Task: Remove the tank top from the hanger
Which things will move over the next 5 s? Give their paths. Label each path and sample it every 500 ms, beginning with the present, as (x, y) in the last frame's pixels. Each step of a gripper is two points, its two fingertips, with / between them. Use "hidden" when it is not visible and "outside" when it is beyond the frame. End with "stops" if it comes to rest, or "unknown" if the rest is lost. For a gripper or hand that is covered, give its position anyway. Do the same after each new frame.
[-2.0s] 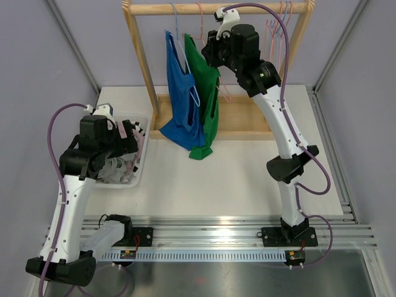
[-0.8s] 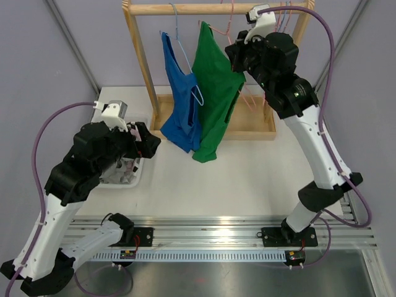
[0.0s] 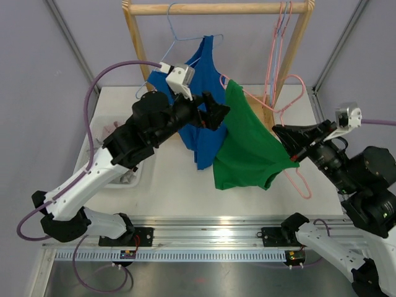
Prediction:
green tank top: (250, 145) (252, 153) (249, 154) (244, 158) (244, 168) (241, 188) (234, 192) stops
pink wire hanger: (272, 127) (275, 137) (273, 137) (272, 154) (265, 138) (272, 86) (279, 83) (273, 57) stops
robot's left gripper: (204, 99)/(228, 106) (230, 102)/(252, 110) (243, 105)/(244, 106) (211, 109)/(211, 109) (217, 136)/(218, 136) (221, 189)/(221, 189) (188, 166)/(206, 176) (171, 164)/(191, 174) (169, 167)/(189, 177) (189, 168)/(209, 178) (229, 189)/(247, 202)
robot's right gripper: (274, 124)/(274, 124) (278, 138)/(278, 138) (275, 137)/(275, 137) (276, 152)/(276, 152) (272, 148)/(272, 148) (274, 105)/(274, 105) (276, 90)/(276, 90) (267, 51)/(267, 51) (259, 46)/(259, 46) (258, 46)/(279, 50) (292, 97)/(321, 96)

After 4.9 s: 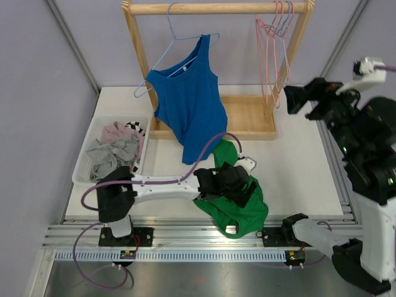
green tank top: (233, 192) (233, 193) (205, 171) (132, 148) (113, 148) (112, 148) stops
blue tank top: (191, 100) (191, 100) (191, 100) (191, 100) (191, 100) (191, 100) (193, 99) (196, 96) (199, 95) (201, 98) (203, 96)
light blue wire hanger: (175, 51) (175, 51) (175, 51) (175, 51) (175, 51) (175, 51) (177, 51) (184, 50) (190, 52) (199, 54) (204, 54)
robot's left gripper: (228, 185)/(247, 198) (237, 202)/(238, 202) (199, 150)/(200, 150) (104, 114)/(105, 114) (106, 129)/(106, 128) (104, 142)/(119, 135) (83, 130)/(107, 118) (101, 141)/(125, 133) (103, 140)/(127, 133) (105, 140)/(129, 133) (107, 140)/(132, 134)
robot's right gripper: (286, 85)/(315, 86) (291, 130)/(317, 123) (295, 132)/(321, 125) (286, 120)/(312, 114) (246, 104)/(264, 98) (230, 87)/(245, 85) (174, 65)/(195, 69) (161, 59)/(182, 61) (180, 61)/(190, 61) (201, 62)/(205, 61) (205, 60)/(205, 60)

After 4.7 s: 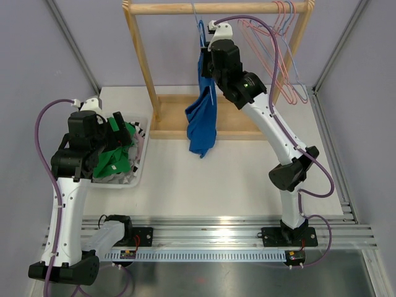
blue tank top: (203, 100) (203, 93) (212, 99) (216, 123) (218, 142) (218, 141) (218, 142) (217, 145) (210, 150) (216, 170) (203, 180)
light blue wire hanger: (204, 54) (203, 54) (214, 62) (221, 94) (226, 118) (227, 118) (227, 119) (228, 124) (229, 132) (240, 92) (257, 72)
robot's left gripper: (105, 140)/(129, 134) (117, 137)/(141, 133) (143, 123)/(165, 126) (168, 95)/(186, 101) (199, 104)/(204, 106) (186, 99)/(198, 103) (182, 97)/(195, 100) (182, 99)/(183, 99) (161, 105)/(161, 105) (205, 162)/(205, 163) (167, 153)/(167, 153)
robot's right gripper: (204, 61)/(204, 61) (205, 59)/(205, 59) (217, 54)/(217, 54) (229, 111)/(229, 111) (232, 127)/(232, 127) (234, 126)/(234, 126) (234, 127)/(234, 127) (233, 133)/(233, 133) (244, 155)/(244, 155) (235, 103)/(235, 103) (254, 99)/(254, 99)

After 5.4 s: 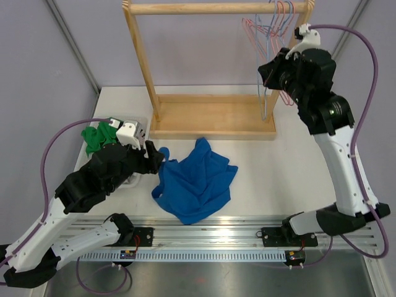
green tank top: (108, 144) (108, 144) (108, 144) (108, 144) (108, 144) (109, 146) (110, 150) stops
blue tank top: (196, 183) (194, 184) (194, 184) (194, 184) (187, 181) (153, 159) (117, 136) (114, 153) (116, 157) (113, 152) (113, 152)
robot's left gripper: (147, 151)/(163, 154) (148, 152)/(170, 159) (165, 159)/(187, 166) (186, 177)/(205, 185) (197, 186)/(197, 186) (155, 129)/(155, 129) (74, 97)/(74, 97) (104, 131)/(104, 131) (111, 148)/(116, 146) (83, 128)/(108, 117) (85, 163)/(113, 158)
robot's right gripper: (261, 69)/(261, 69) (258, 61)/(258, 61) (258, 66)/(269, 68) (262, 99)/(283, 96) (270, 144)/(288, 128) (269, 148)/(287, 131) (269, 148)/(286, 131) (259, 148)/(273, 133) (259, 153)/(273, 138) (264, 144)/(283, 140) (288, 153)/(314, 155)

